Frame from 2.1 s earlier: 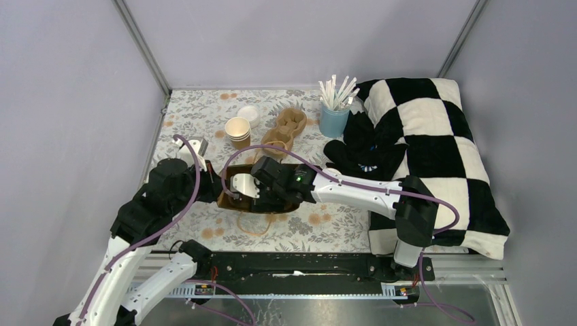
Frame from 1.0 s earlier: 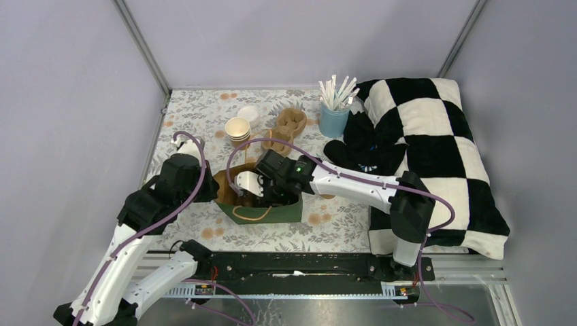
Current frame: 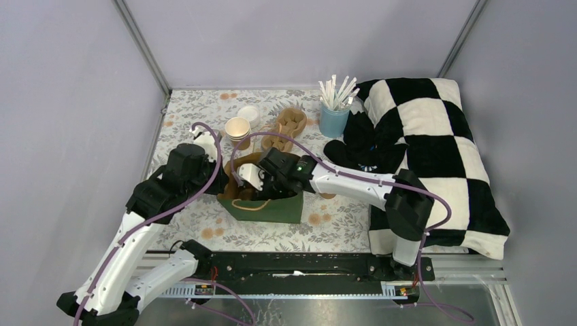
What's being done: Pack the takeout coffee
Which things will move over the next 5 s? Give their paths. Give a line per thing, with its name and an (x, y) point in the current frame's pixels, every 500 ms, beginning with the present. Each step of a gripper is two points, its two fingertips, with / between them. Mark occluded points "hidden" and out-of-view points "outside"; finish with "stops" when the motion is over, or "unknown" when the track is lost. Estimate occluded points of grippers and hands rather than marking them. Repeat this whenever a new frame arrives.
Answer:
brown lidded coffee cup: (329, 183) (329, 183) (329, 183) (329, 183) (329, 183) (329, 183) (329, 183) (330, 183) (332, 182) (334, 182) (309, 158)
robot's left gripper: (228, 178)/(228, 178) (227, 177)/(227, 177) (227, 176)/(227, 176) (225, 176)/(225, 176) (219, 169)/(226, 169) (214, 172)/(226, 171) (214, 172)/(227, 171) (214, 172)/(227, 171) (213, 172)/(227, 171) (208, 174)/(226, 172) (209, 172)/(224, 169)
robot's right gripper: (270, 209)/(272, 188) (276, 210)/(282, 185) (259, 183)/(274, 156) (323, 134)/(354, 122) (326, 160)/(353, 154) (318, 173)/(344, 168) (318, 182)/(343, 176) (318, 185)/(342, 177) (321, 184)/(342, 176) (324, 182)/(346, 175) (326, 150)/(350, 144)

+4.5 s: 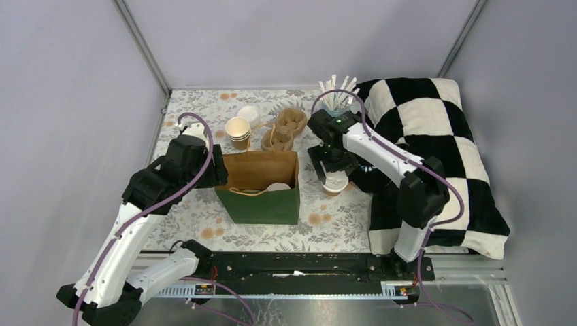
brown lidded coffee cup: (334, 182) (308, 156) (281, 130) (266, 158) (258, 175) hidden hidden hidden hidden hidden hidden
robot's left gripper: (208, 174)/(226, 172) (209, 172)/(224, 170) (215, 168)/(221, 168) (220, 160)/(220, 160) (230, 159)/(230, 159) (236, 158)/(236, 158) (235, 160)/(235, 160) (234, 159)/(234, 159) (236, 162)/(236, 162) (234, 168)/(234, 168) (232, 176)/(232, 176)
robot's right gripper: (325, 182)/(346, 175) (326, 149)/(350, 143) (289, 137)/(310, 122) (264, 169)/(281, 148) (257, 190)/(273, 166) (256, 197)/(273, 172) (261, 205)/(276, 180) (256, 203)/(270, 179) (254, 192)/(268, 170) (257, 194)/(272, 175) (257, 188)/(274, 169)

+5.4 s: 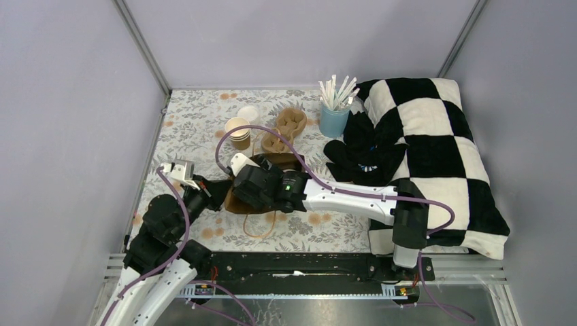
green paper bag: (265, 184) (263, 184) (262, 181) (261, 181) (261, 178) (260, 180) (259, 182) (259, 180) (259, 179) (257, 178) (254, 177)
brown lidded coffee cup: (288, 177) (288, 177) (286, 173) (285, 172) hidden hidden hidden hidden hidden hidden (277, 185)
robot's left gripper: (231, 180)/(231, 180) (230, 181)/(230, 181) (227, 181)/(227, 181) (226, 181)/(226, 181) (226, 180)/(226, 180) (224, 180)/(224, 180) (225, 180)/(225, 180) (226, 179)/(226, 179) (226, 179)/(226, 179) (219, 176)/(219, 176) (215, 163)/(215, 163)
robot's right gripper: (257, 193)/(271, 174) (251, 193)/(264, 172) (255, 193)/(266, 172) (253, 193)/(264, 171) (251, 189)/(260, 167) (251, 196)/(255, 172) (252, 193)/(257, 170) (256, 190)/(263, 167) (255, 188)/(261, 166) (255, 188)/(262, 166) (243, 184)/(251, 160)

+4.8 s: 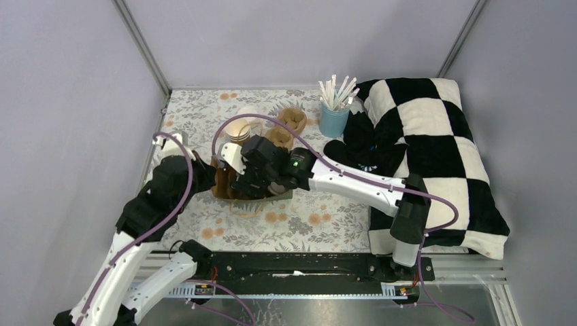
green paper bag: (253, 178) (255, 175) (250, 172) (250, 172) (250, 172) (248, 168) (238, 174) (249, 165) (244, 177) (237, 186) (235, 186)
brown lidded coffee cup: (236, 181) (240, 160) (278, 111) (296, 110) (314, 117) (312, 125) (305, 131) (300, 133) stops
brown lidded coffee cup: (277, 185) hidden (270, 172) (270, 172) (270, 172) (257, 166) hidden (251, 160) (244, 174) (240, 183) (239, 183)
brown cardboard cup carrier: hidden hidden hidden hidden hidden (239, 180) hidden hidden (241, 204) stops
robot's left gripper: (214, 168)/(214, 168) (216, 158)/(216, 158) (205, 158)/(225, 150) (208, 108)/(237, 104) (229, 119)/(241, 116) (221, 122)/(221, 122) (214, 143)/(214, 143) (216, 123)/(216, 123) (219, 151)/(218, 148) (178, 168)/(189, 144) (187, 132)/(215, 120)
robot's right gripper: (248, 188)/(255, 164) (249, 175)/(261, 149) (279, 136)/(301, 111) (298, 130)/(325, 110) (311, 136)/(338, 118) (313, 143)/(339, 125) (305, 150)/(329, 131) (300, 150)/(324, 132) stops

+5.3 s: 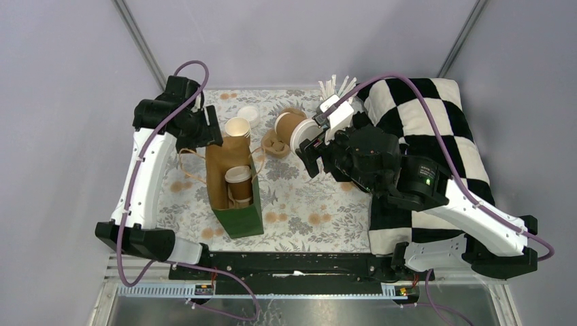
green paper bag: (234, 186) (234, 186) (247, 179) (267, 175) (268, 184) stops
brown lidded coffee cup: (298, 131) (298, 131) (295, 130) (284, 134) (272, 144) (274, 141) (274, 142) (270, 148) (266, 160) (265, 171) hidden
brown lidded coffee cup: (239, 183) (238, 182) (247, 176) (262, 173) (262, 182) (262, 185) (262, 185) (262, 185) (260, 185) (258, 185) (268, 188)
brown cardboard cup carrier: (240, 204) (239, 203) (238, 202) hidden hidden (270, 204) (270, 204) (271, 204) (271, 202) (273, 199) hidden
robot's left gripper: (196, 150)/(220, 144) (207, 157)/(212, 156) (220, 156)/(220, 156) (226, 159)/(226, 159) (228, 170)/(237, 153) (229, 138)/(252, 136) (246, 136)/(259, 140) (254, 142)/(258, 143) (257, 147)/(257, 147) (245, 148)/(245, 148) (243, 149)/(243, 149)
robot's right gripper: (297, 149)/(321, 130) (297, 150)/(321, 129) (296, 148)/(320, 127) (284, 149)/(306, 125) (277, 160)/(296, 135) (278, 156)/(298, 132) (282, 156)/(302, 132) (279, 163)/(298, 138) (274, 172)/(291, 148) (270, 178)/(287, 156) (269, 189)/(285, 166)

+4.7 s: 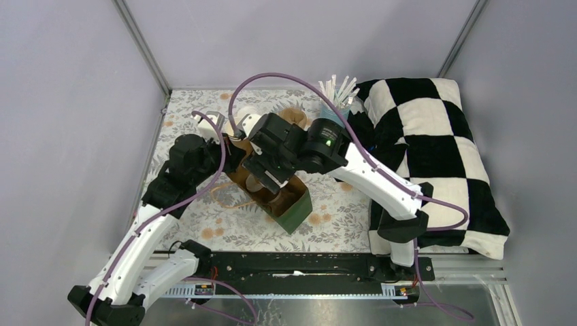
brown lidded coffee cup: (258, 186) (277, 191) hidden hidden hidden hidden hidden hidden hidden hidden hidden
robot's left gripper: (245, 151)/(245, 151) (243, 149)/(243, 149) (240, 154)/(240, 154) (238, 162)/(238, 162) (234, 170)/(234, 170) (234, 173)/(234, 173) (233, 174)/(233, 174) (234, 174)/(234, 174) (235, 176)/(235, 176) (231, 173)/(231, 173) (235, 177)/(235, 177)
robot's right gripper: (267, 183)/(284, 160) (272, 192)/(288, 170) (280, 201)/(294, 179) (276, 205)/(289, 184) (262, 198)/(276, 176) (268, 204)/(278, 182) (274, 202)/(287, 180) (279, 204)/(292, 182) (283, 204)/(295, 183) (280, 200)/(290, 179) (272, 193)/(282, 171)

